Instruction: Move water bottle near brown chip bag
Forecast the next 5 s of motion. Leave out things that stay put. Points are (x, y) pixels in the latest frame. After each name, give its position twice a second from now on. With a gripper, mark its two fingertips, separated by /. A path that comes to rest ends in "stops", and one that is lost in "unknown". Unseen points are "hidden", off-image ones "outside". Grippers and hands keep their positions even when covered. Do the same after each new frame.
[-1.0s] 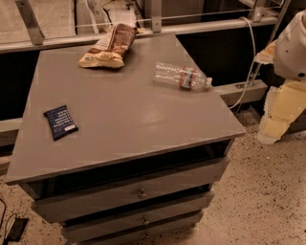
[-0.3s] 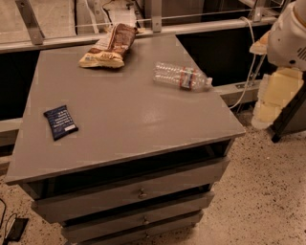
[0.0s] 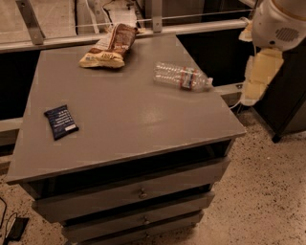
clear plastic water bottle: (181, 77) (181, 77) (181, 77) (181, 77) (180, 79) (179, 78) (180, 69) (182, 61) (180, 57) (174, 56) (166, 54)
robot gripper with yellow fingers: (248, 102)/(241, 37) (227, 82)/(222, 28) (211, 83)/(209, 36) (198, 90)/(199, 51) (193, 95)/(195, 66) (191, 93)/(194, 72) (193, 85)/(196, 64) (194, 78)/(198, 57) (192, 75)/(197, 54) (183, 72)/(188, 52) (174, 70)/(180, 52)

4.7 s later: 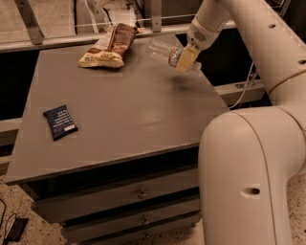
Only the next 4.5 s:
clear plastic water bottle: (172, 55) (163, 53) (157, 54) (153, 56) (149, 58) stops
robot gripper with yellow fingers: (180, 71)/(185, 52) (170, 70)/(177, 52) (164, 70)/(171, 53) (159, 72)/(166, 55) (154, 74)/(162, 57) (150, 76)/(162, 53) (145, 79)/(161, 48) (152, 71)/(167, 41) (159, 64)/(174, 34) (163, 58)/(178, 30)

